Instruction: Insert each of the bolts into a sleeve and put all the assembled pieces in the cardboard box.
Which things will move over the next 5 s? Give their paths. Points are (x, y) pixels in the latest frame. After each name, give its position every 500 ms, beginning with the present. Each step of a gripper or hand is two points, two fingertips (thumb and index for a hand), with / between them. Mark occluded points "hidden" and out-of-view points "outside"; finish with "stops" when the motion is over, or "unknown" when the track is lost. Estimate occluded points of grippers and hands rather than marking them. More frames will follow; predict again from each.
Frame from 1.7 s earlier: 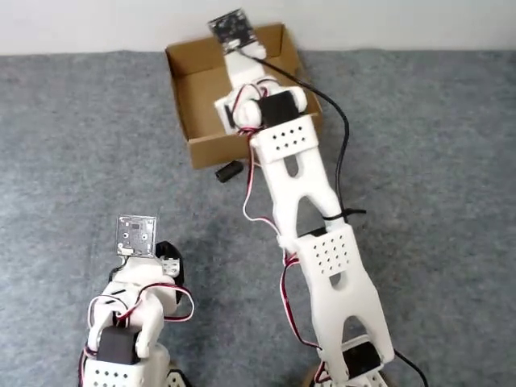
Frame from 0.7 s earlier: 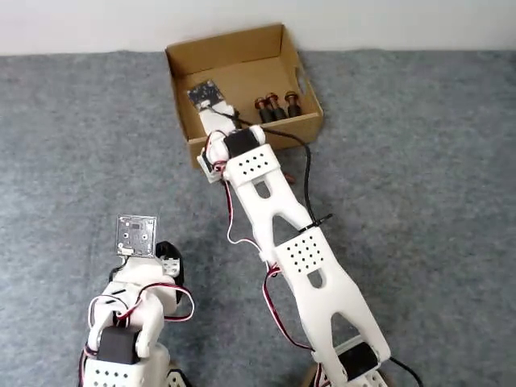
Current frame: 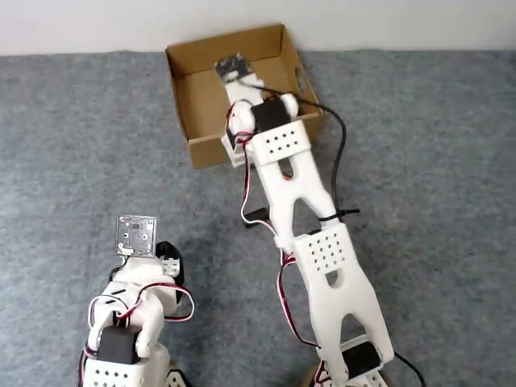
black sleeve: (256, 217) (256, 217) (256, 217) hidden hidden hidden (273, 210) hidden hidden hidden hidden
left gripper: (160, 246)/(166, 244) (156, 245)/(162, 244) (154, 245)/(160, 244) (153, 244)/(160, 242) (153, 244)/(160, 242) (153, 244)/(160, 242) (153, 244)/(160, 242) (162, 238)/(169, 236) (176, 228)/(185, 227) (191, 219)/(200, 218) (222, 198)/(238, 194)
right gripper: (249, 170)/(267, 163) (257, 197)/(273, 179) (257, 217)/(268, 191) (253, 226)/(259, 199) (252, 226)/(256, 205) (252, 228)/(257, 208) (260, 221)/(268, 203) (296, 228)/(306, 217) (347, 249)/(359, 248) (398, 270)/(411, 278) (406, 275)/(420, 284)

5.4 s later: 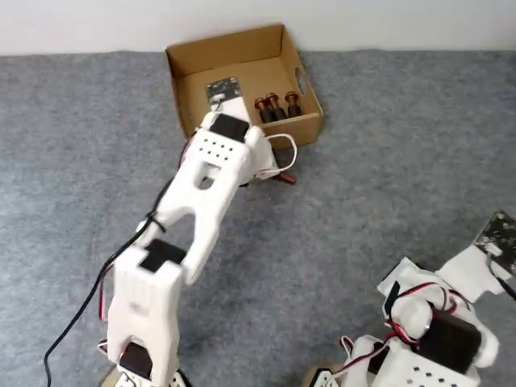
copper bolt: (271, 170) (270, 170) (268, 168) (266, 170) (264, 175) (261, 182) (260, 189) stops
left gripper: (244, 182)/(266, 173) (251, 175)/(276, 165) (247, 174)/(270, 163) (248, 170)/(267, 161) (243, 172)/(260, 165) (232, 179)/(251, 172) (228, 181)/(261, 174) (239, 192)/(279, 189) (238, 191)/(278, 183) (241, 198)/(280, 185) (244, 200)/(280, 178)

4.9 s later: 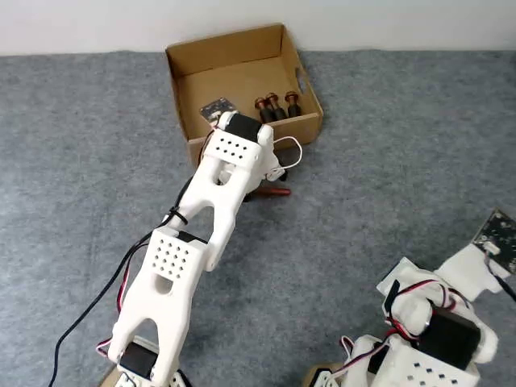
copper bolt: (264, 191) (263, 192) (259, 200) (256, 203) (256, 205) (257, 206) (256, 207) (253, 206) (250, 204) (249, 207) (246, 215)
left gripper: (245, 199)/(283, 177) (238, 202)/(267, 183) (232, 199)/(250, 190) (222, 202)/(247, 194) (217, 218)/(257, 199) (223, 222)/(268, 195) (230, 212)/(258, 194) (227, 206)/(248, 194) (218, 206)/(245, 192) (226, 207)/(247, 196) (235, 210)/(248, 205)

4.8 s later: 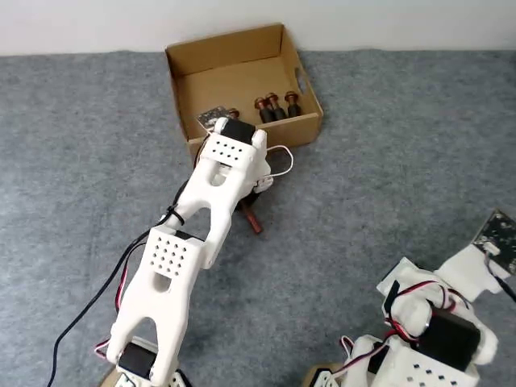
black sleeve: hidden (416, 272) (413, 269) (391, 260) (338, 248) (289, 246) (261, 240) stops
copper bolt: (248, 212) (244, 219) (241, 211) (234, 203) (218, 199) (213, 207) (223, 219) (235, 216) (242, 223) (249, 231) (256, 237)
left gripper: (237, 207)/(249, 202) (233, 214)/(246, 210) (232, 200)/(245, 198) (225, 190)/(240, 189) (205, 189)/(223, 188) (196, 199)/(216, 197) (206, 212)/(227, 210) (218, 208)/(238, 205) (227, 217)/(245, 214) (235, 227)/(253, 224) (227, 228)/(261, 243)
right gripper: (404, 274)/(418, 284) (405, 268)/(422, 278) (400, 267)/(420, 278) (376, 261)/(399, 269) (325, 251)/(348, 250) (278, 251)/(298, 242) (252, 250)/(268, 231) stops

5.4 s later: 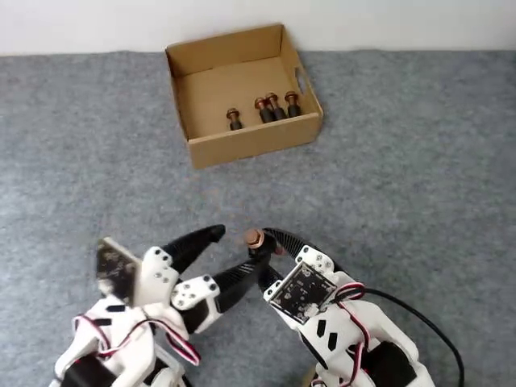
black sleeve: (263, 244) (328, 222) (325, 165) (292, 102) (260, 87) hidden hidden hidden (257, 119) stops
copper bolt: (262, 243) (328, 216) (325, 160) (292, 98) (260, 84) hidden hidden hidden (256, 114) stops
left gripper: (222, 230)/(267, 257) (161, 219)/(169, 219) (162, 241)/(168, 241) (162, 246)/(168, 245) stops
right gripper: (254, 252)/(270, 232) (317, 219)/(340, 218) (312, 167)/(335, 167) (282, 108)/(302, 105) (251, 100)/(269, 95) (248, 117)/(267, 112) (247, 116)/(268, 111) (255, 109)/(278, 106) (320, 118)/(343, 121) (374, 192)/(394, 198) (371, 231)/(387, 236)

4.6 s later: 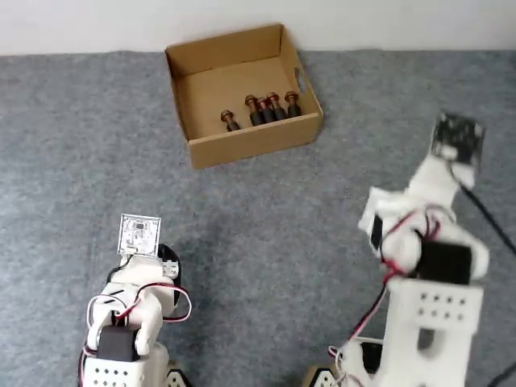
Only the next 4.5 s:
right gripper: (384, 210)/(403, 217) (368, 237)/(383, 240) (354, 261)/(366, 261) (353, 271)/(363, 271) (351, 281)/(360, 281) (350, 285)/(359, 285) stops
human hand: outside outside outside outside outside outside (510, 110)/(509, 87) (461, 100)/(458, 80) (378, 84)/(374, 68) (312, 72)/(307, 59)

